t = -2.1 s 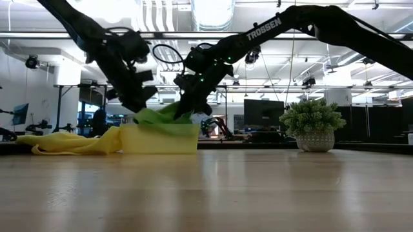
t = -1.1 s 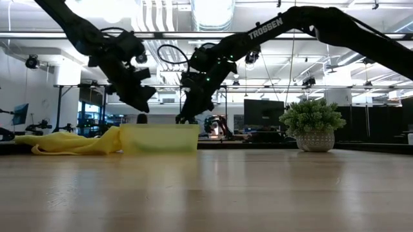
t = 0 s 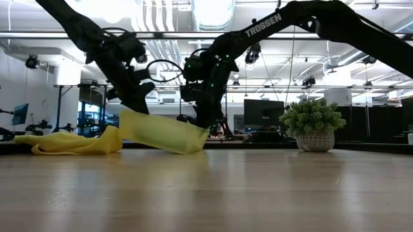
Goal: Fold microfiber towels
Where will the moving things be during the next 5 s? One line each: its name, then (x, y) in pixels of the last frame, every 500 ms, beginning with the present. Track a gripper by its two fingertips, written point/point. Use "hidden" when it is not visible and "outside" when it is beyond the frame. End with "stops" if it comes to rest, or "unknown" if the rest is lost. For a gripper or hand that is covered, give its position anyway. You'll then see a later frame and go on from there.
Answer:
green microfiber towel: (166, 139) (202, 145) (217, 148) (225, 149) stops
translucent yellow plastic bin: (163, 132) (202, 137) (219, 139) (226, 139) stops
robot's left gripper: (145, 114)/(146, 114) (145, 120)/(145, 120) (171, 140)/(171, 140) (190, 131)/(190, 131) (176, 115)/(176, 115) (163, 94)/(163, 94) (171, 72)/(171, 72) (190, 17)/(190, 17) outside outside outside
robot's right gripper: (199, 136)/(199, 136) (203, 134)/(203, 134) (216, 100)/(216, 100) (239, 81)/(239, 81) (239, 138)/(239, 138) (226, 143)/(226, 143) (232, 57)/(232, 57) outside outside outside outside

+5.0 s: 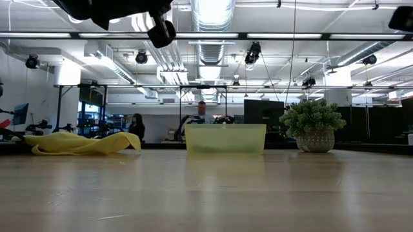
robot's left gripper: outside outside outside (177, 2)/(177, 1) (177, 1)/(177, 1) (176, 4)/(176, 3) (175, 5)/(175, 5) (175, 6)/(175, 5) (182, 3)/(182, 3) (204, 36)/(204, 35) (238, 74)/(239, 63)
robot's right gripper: outside outside outside outside outside outside outside outside outside (345, 32)/(345, 32) (320, 29)/(320, 29)

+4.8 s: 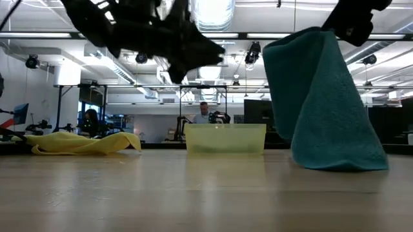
teal microfiber towel: (321, 104) (324, 103) (307, 103) (299, 93) (292, 83) (289, 80) (264, 95) (236, 108) (218, 114) (211, 113) (213, 113)
robot's left gripper: (224, 60)/(225, 53) (257, 74)/(255, 58) (261, 85)/(259, 70) (254, 107)/(257, 97) (260, 92)/(262, 81) (262, 82)/(262, 81) (214, 90)/(214, 90) (186, 44)/(186, 44) (207, 42)/(207, 42) (212, 37)/(212, 37) (212, 30)/(212, 30)
robot's right gripper: (323, 32)/(323, 32) (316, 28)/(316, 28) (295, 30)/(295, 30) (289, 15)/(289, 15) (285, 9)/(285, 9) (283, 7)/(283, 7) (281, 14)/(282, 15) (264, 16)/(267, 27) (212, 17)/(220, 23) (204, 13)/(213, 17) (209, 35)/(218, 36)

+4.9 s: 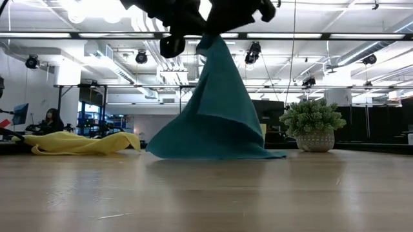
teal microfiber towel: (213, 113) (213, 112) (214, 111) (208, 103) (201, 110) (202, 108) (201, 102) (198, 96) (193, 88) (188, 81) (186, 85)
robot's left gripper: (213, 33)/(213, 33) (211, 28)/(211, 28) (205, 29)/(205, 29) (202, 28)/(202, 28) (205, 41)/(205, 41) (207, 34)/(207, 34) (205, 26)/(205, 26) (203, 18)/(203, 18) (197, 2)/(197, 2) outside outside
robot's right gripper: (207, 34)/(215, 35) (210, 35)/(219, 36) (208, 31)/(215, 32) (199, 10)/(206, 12) outside (205, 29)/(212, 32) (216, 47)/(222, 48) (210, 45)/(216, 46) (201, 56)/(205, 58) (202, 67)/(207, 69) (210, 59)/(210, 59)

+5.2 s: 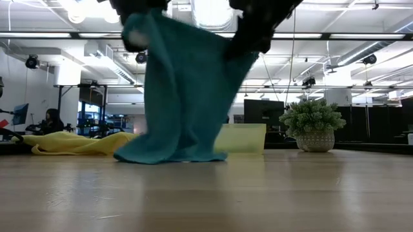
teal microfiber towel: (187, 88) (203, 80) (210, 74) (216, 101) (225, 142) (230, 168) (225, 168) (219, 169) (216, 169) (214, 169) (216, 166)
robot's left gripper: (145, 17)/(145, 17) (112, 5)/(112, 5) outside outside (120, 82)/(120, 82) (157, 128)/(157, 128) (163, 138)/(163, 139) (149, 120)/(146, 121) (82, 103)/(73, 96) outside outside
robot's right gripper: (225, 59)/(225, 59) (253, 0)/(253, 1) outside outside (362, 74)/(362, 74) (303, 123)/(303, 123) (285, 125)/(287, 126) (281, 87)/(283, 95) (348, 97)/(332, 109) outside/(372, 189) (391, 203)/(381, 200)

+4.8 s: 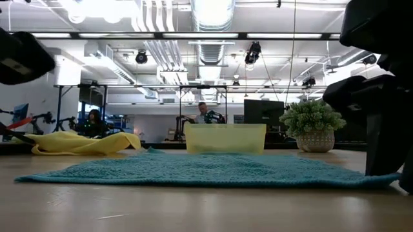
teal microfiber towel: (213, 169) (222, 161) (230, 152) (239, 143) (223, 121) (226, 142) (229, 149) (234, 150) (234, 155) (236, 160) (237, 164)
robot's left gripper: outside (44, 143)/outside outside (25, 147)/(25, 147) (46, 76)/(46, 76) (87, 102)/(87, 102) (112, 112)/(112, 112) (126, 122)/(126, 122) (137, 128)/(137, 128) (151, 128)/(151, 129) (144, 136)/(141, 137)
robot's right gripper: (402, 207)/(376, 197) (384, 194)/(381, 193) (411, 194)/(408, 194) outside outside outside (374, 131)/(372, 132) (341, 139)/(340, 139) (328, 141)/(328, 141) (319, 142)/(318, 141) (301, 102)/(299, 110)

